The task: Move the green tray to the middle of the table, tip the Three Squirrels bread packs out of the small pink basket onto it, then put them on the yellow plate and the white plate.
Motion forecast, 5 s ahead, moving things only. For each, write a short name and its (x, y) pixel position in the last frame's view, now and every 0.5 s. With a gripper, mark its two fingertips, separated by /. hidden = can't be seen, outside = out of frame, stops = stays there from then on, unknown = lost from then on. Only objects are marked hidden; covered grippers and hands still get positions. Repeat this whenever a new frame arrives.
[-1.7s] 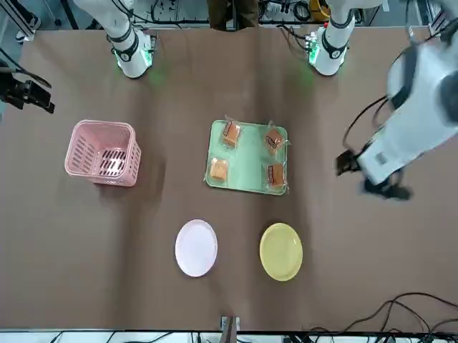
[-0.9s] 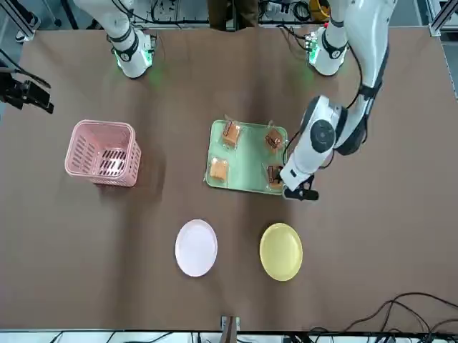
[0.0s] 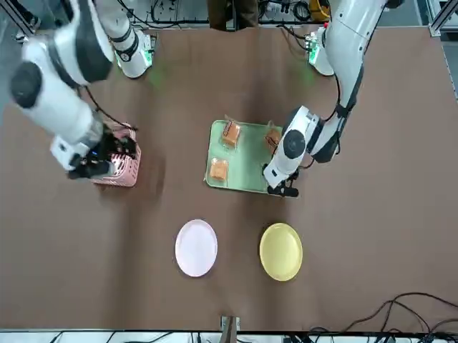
wrapped golden bread pack: (219, 170) (219, 170) (219, 170) (219, 170) (219, 170) (219, 170) (219, 170) (219, 170) (219, 170) (219, 170) (207, 191)
left gripper: (87, 171)/(114, 167) (135, 170)/(159, 168) (176, 170)/(196, 170) (188, 174)/(207, 177) (199, 174)/(218, 176) (204, 174)/(222, 175) (207, 173)/(225, 174) (211, 171)/(228, 172) (213, 171)/(228, 172) (214, 170)/(227, 172) (201, 190)/(214, 192)
right gripper: (269, 185)/(287, 188) (267, 185)/(285, 188) (266, 186)/(284, 189) (266, 188)/(284, 191) (264, 184)/(282, 189) (266, 184)/(282, 187) (273, 188)/(286, 191) (288, 214)/(302, 216) (287, 242)/(300, 243) (282, 246)/(295, 247) (279, 241)/(294, 243)

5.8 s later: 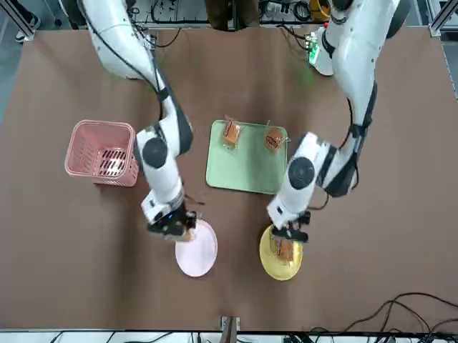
wrapped golden bread pack: (183, 232) (190, 247) (195, 250) (196, 246) stops
wrapped brown bread pack: (273, 139) (273, 139) (273, 139) (273, 139) (273, 139) (273, 139) (275, 143) (275, 144) (275, 145) (276, 150) (276, 155)
left gripper: (175, 231)/(189, 233) (182, 246)/(196, 246) (188, 251)/(201, 249) (188, 249)/(203, 246) (181, 244)/(201, 243) (177, 215)/(200, 219) (194, 170)/(214, 175) (207, 146)/(226, 153) (220, 129)/(237, 135) (221, 131)/(236, 136) (222, 132)/(235, 138)
right gripper: (274, 229)/(293, 234) (263, 173)/(280, 183) (261, 140)/(276, 153) (262, 133)/(276, 146) (262, 135)/(277, 148) (263, 139)/(277, 151) (266, 142)/(279, 153) (267, 143)/(279, 153) (268, 144)/(278, 153) (268, 149)/(279, 158) (269, 154)/(279, 162)

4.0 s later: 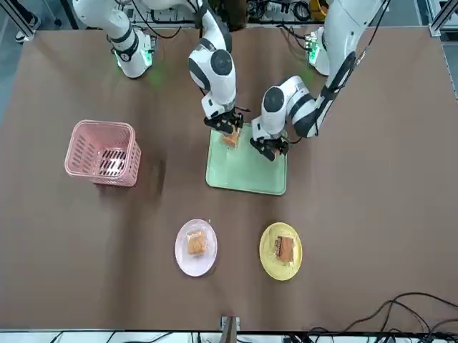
wrapped brown bread pack: (275, 145) (276, 150) (276, 155) (277, 159) hidden (294, 228) (292, 249) (290, 252) (287, 253) stops
wrapped orange-brown bread pack: (230, 133) (230, 133) (230, 133) (230, 133) (223, 159) (200, 206) (195, 233) (195, 243) (193, 248) stops
left gripper: (220, 129)/(237, 135) (221, 131)/(236, 136) (222, 132)/(235, 138) (223, 134)/(235, 139) (216, 159)/(228, 164) (191, 205)/(204, 212) (187, 234)/(200, 239) (187, 244)/(200, 247) (185, 249)/(199, 251) stops
right gripper: (268, 144)/(278, 153) (268, 149)/(279, 158) (269, 154)/(279, 162) (269, 159)/(280, 167) (279, 190)/(292, 197) (288, 225)/(302, 230) (289, 243)/(302, 248) (286, 246)/(299, 251) (283, 248)/(296, 253) stops

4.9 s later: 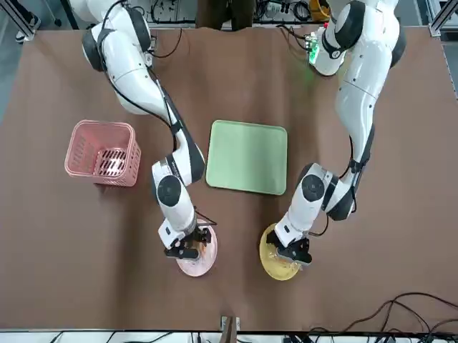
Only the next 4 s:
left gripper: (188, 249)/(202, 251) (187, 248)/(203, 250) (186, 247)/(204, 250) (185, 246)/(204, 248) (183, 243)/(204, 245) (182, 240)/(203, 242) (174, 237)/(196, 239) (102, 220)/(130, 225) (1, 170)/(32, 173)
right gripper: (280, 249)/(293, 255) (280, 250)/(297, 255) (281, 251)/(300, 255) (301, 237)/(324, 241) (334, 213)/(363, 216) (367, 188)/(402, 192) (375, 167)/(410, 171) (374, 161)/(409, 165) (374, 156)/(409, 160)

